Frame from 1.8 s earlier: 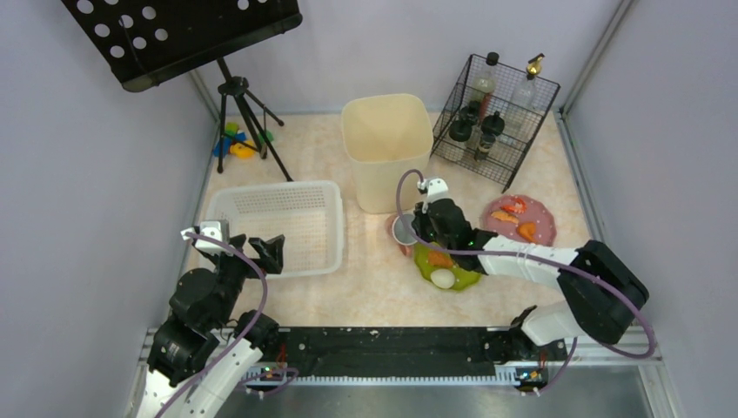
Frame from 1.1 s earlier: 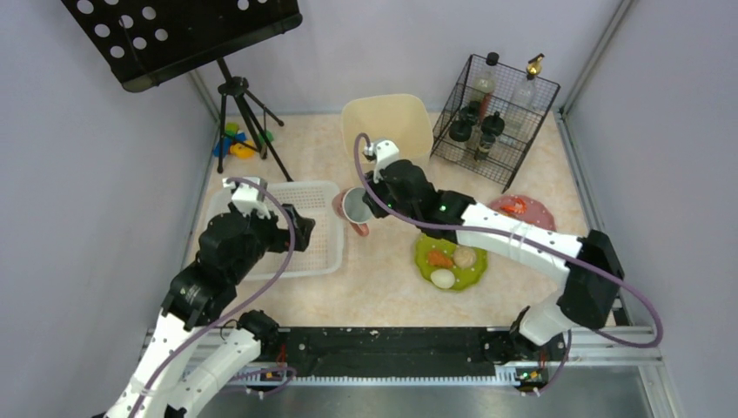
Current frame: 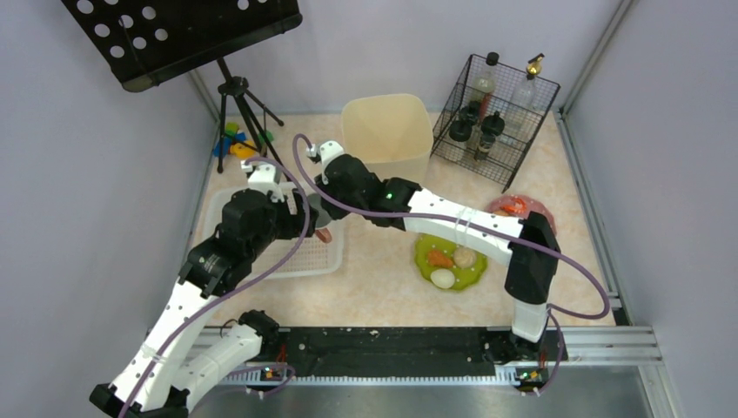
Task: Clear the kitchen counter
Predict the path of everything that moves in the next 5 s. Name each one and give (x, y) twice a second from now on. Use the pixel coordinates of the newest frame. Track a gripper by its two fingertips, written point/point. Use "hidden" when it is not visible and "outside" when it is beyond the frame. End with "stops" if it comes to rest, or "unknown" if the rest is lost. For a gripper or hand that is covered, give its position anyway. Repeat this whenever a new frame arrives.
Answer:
pink mug: (317, 214) (315, 215) (309, 217) (305, 222) (289, 209) (268, 208) (245, 213) (244, 214) (240, 211) (238, 207) (237, 204)
robot's left gripper: (285, 212)/(316, 212) (292, 212)/(311, 212) (292, 212)/(297, 212) (289, 219)/(290, 219) (271, 210)/(273, 209) (246, 208)/(248, 208) (227, 219)/(228, 218) (227, 222)/(228, 221) (225, 220)/(226, 218) (224, 220)/(232, 204) (221, 217)/(238, 190)
robot's right gripper: (323, 204)/(325, 203) (321, 206)/(323, 204) (317, 207)/(320, 206) (300, 211)/(312, 204) (315, 209)/(336, 196) (360, 226)/(381, 215) (366, 250)/(384, 238) (370, 261)/(386, 248) stops

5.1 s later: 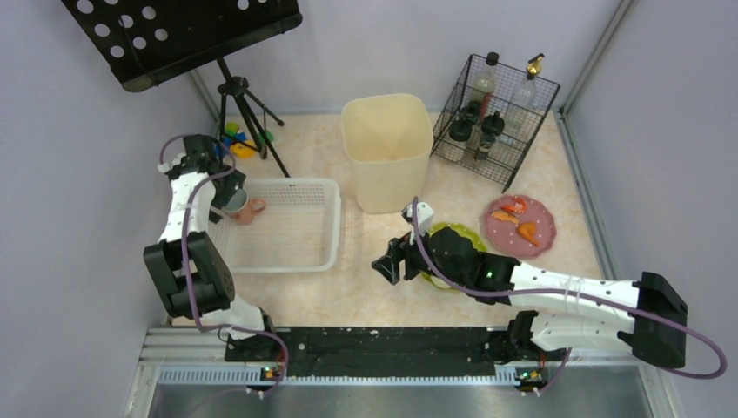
green dotted plate: (451, 256) (451, 256) (451, 256) (451, 256) (451, 256) (451, 256) (451, 256) (451, 256) (438, 259) (423, 264) (419, 266)
white egg: (443, 278) (443, 278) (443, 278) (443, 278) (443, 278) (443, 278) (443, 278) (443, 278) (431, 282) (416, 288) (412, 289)
beige steamed bun: hidden hidden (464, 256) (464, 256) (464, 256) (464, 256) (464, 256) (463, 256) (451, 258) (435, 263) (432, 263)
orange fried drumstick: hidden hidden (441, 259) (441, 259) (441, 259) (441, 259) (441, 259) (440, 259) (427, 263) (411, 269) (408, 270)
robot's left gripper: (221, 216)/(239, 188) (247, 205)/(272, 182) (327, 217)/(358, 213) (371, 237)/(401, 238) (388, 253)/(415, 255) (397, 254)/(421, 255) (408, 254)/(418, 254) (416, 255)/(417, 255) (402, 260)/(404, 260) (384, 269)/(385, 268) (383, 270)/(384, 269)
robot's right gripper: (373, 263)/(390, 250) (401, 240)/(423, 231) (448, 236)/(474, 235) (463, 253)/(482, 258) (470, 266)/(487, 274) (473, 277)/(487, 284) (468, 278)/(481, 285) (467, 282)/(479, 289) (462, 281)/(474, 288) (450, 281)/(462, 285) (441, 279)/(454, 283)

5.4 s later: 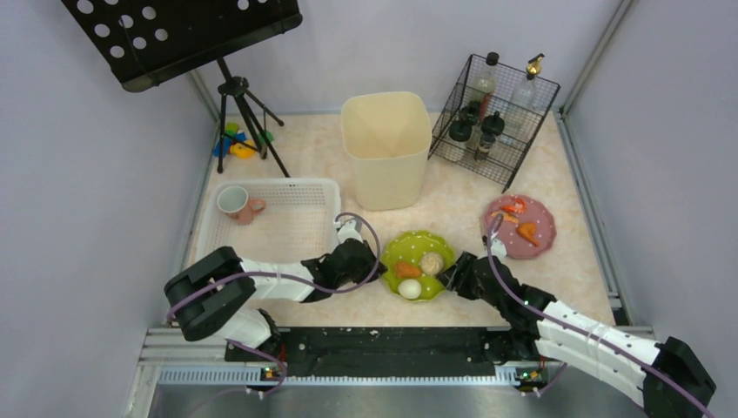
green dotted plate: (417, 266) (417, 266) (415, 264) (409, 267) (405, 261) (404, 256) (402, 254) (396, 243) (380, 218) (366, 187) (376, 132)
white egg: (409, 289) (409, 289) (407, 288) (400, 292) (397, 287) (398, 284) (391, 278) (383, 268) (371, 246) (359, 217) (368, 158)
beige steamed bun: (431, 263) (428, 260) (426, 259) (419, 261) (414, 255) (413, 249) (413, 246) (406, 236) (391, 210) (378, 178) (389, 125)
orange fried drumstick: (407, 270) (407, 270) (405, 270) (398, 274) (394, 268) (393, 265) (392, 262) (384, 251) (368, 227) (353, 198) (361, 142)
robot's left gripper: (383, 270)/(384, 270) (383, 270)/(384, 270) (381, 271)/(383, 270) (372, 275)/(374, 274) (367, 268)/(369, 268) (358, 258)/(366, 258) (349, 253)/(362, 252) (324, 237)/(349, 234) (300, 229)/(336, 227) (278, 228)/(313, 225) (287, 242)/(322, 240)
robot's right gripper: (438, 276)/(450, 280) (435, 271)/(443, 276) (434, 270)/(440, 273) (430, 272)/(434, 275) (426, 266)/(429, 268) (426, 257)/(429, 260) (426, 254)/(429, 257) (419, 245)/(422, 248) (405, 222)/(408, 225) (392, 191)/(394, 195) (398, 130)/(400, 136)

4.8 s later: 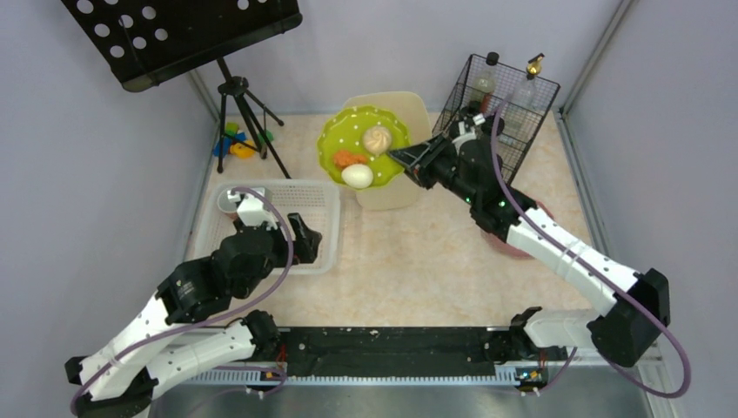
green dotted plate: (363, 147) (401, 101) (411, 92) (403, 97) (395, 105) (383, 120) (381, 99) (368, 97) (329, 147) (307, 203) (293, 231)
white egg: (357, 176) (388, 122) (398, 114) (399, 122) hidden hidden hidden hidden hidden hidden hidden
beige steamed bun: (377, 140) (414, 95) (422, 85) (416, 87) hidden hidden (399, 156) (399, 156) hidden (400, 156) (400, 156)
orange fried drumstick: (349, 159) (385, 106) (396, 101) (393, 110) hidden hidden hidden hidden hidden hidden hidden
robot's left gripper: (283, 236)/(319, 234) (289, 243)/(324, 241) (292, 246)/(326, 245) (292, 248)/(325, 247) (289, 248)/(322, 248) (288, 250)/(322, 249) (285, 250)/(319, 249) (269, 242)/(301, 239) (245, 241)/(272, 240) stops
robot's right gripper: (390, 152)/(393, 157) (424, 109)/(426, 115) (431, 98)/(435, 103) (421, 95)/(426, 97) (409, 92)/(415, 91) (390, 114)/(396, 110) (398, 75)/(405, 71) (402, 65)/(410, 61) (341, 118)/(347, 114) (316, 176)/(321, 173) (299, 205)/(304, 203)

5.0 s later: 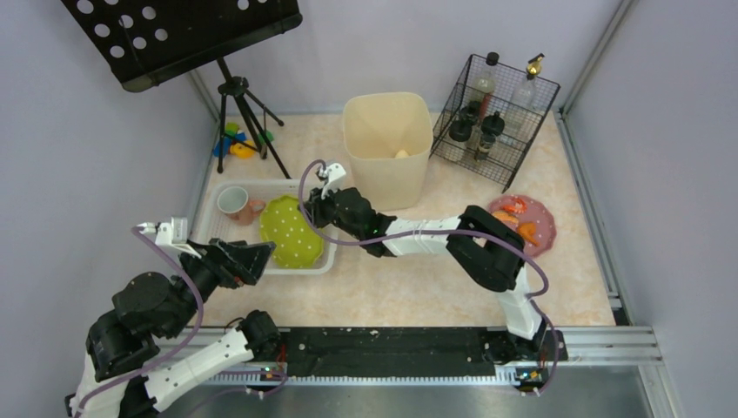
robot's left gripper: (245, 242)/(272, 242) (244, 244)/(270, 245) (247, 245)/(274, 245) (249, 246)/(275, 245) (251, 245)/(278, 245) (254, 246)/(282, 246) (283, 241)/(313, 245) (331, 246)/(359, 255) (339, 255)/(366, 264) stops
robot's right gripper: (298, 206)/(303, 203) (298, 205)/(303, 203) (296, 208)/(306, 205) (302, 210)/(314, 205) (309, 210)/(323, 204) (325, 195)/(344, 187) (417, 199)/(442, 197) (477, 224)/(500, 233) (479, 229)/(500, 236) (470, 225)/(490, 230) (459, 220)/(478, 227)

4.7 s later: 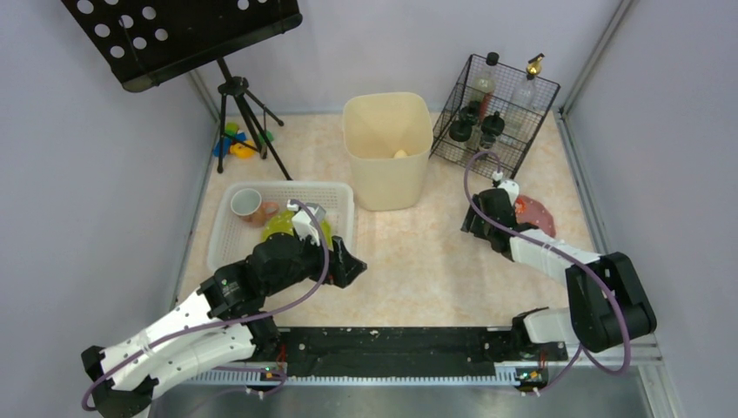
pink dotted plate: (518, 226) (500, 229) (459, 241) (423, 255) (420, 255) (420, 255) (420, 255) (421, 255) (421, 256) (423, 262) (425, 262)
red shrimp: (514, 207) (506, 208) hidden hidden (413, 236) (413, 236) (413, 236) (414, 236) (415, 236) (424, 241) (426, 241)
robot's left gripper: (338, 256)/(365, 264) (337, 255)/(364, 263) (332, 254)/(359, 262) (330, 258)/(358, 265) (344, 266)/(370, 271) (363, 278)/(386, 279) (377, 274)/(397, 271) (383, 269)/(397, 267) (382, 272)/(390, 270) (390, 268)/(390, 268) (391, 268)/(391, 268)
robot's right gripper: (466, 222)/(486, 228) (448, 223)/(467, 229) (407, 246)/(426, 248) (372, 268)/(391, 268) (416, 253)/(438, 254) (459, 255)/(482, 264) (459, 263)/(481, 272) (450, 261)/(468, 271) (448, 261)/(465, 270) (445, 264)/(462, 272) (442, 264)/(456, 272)

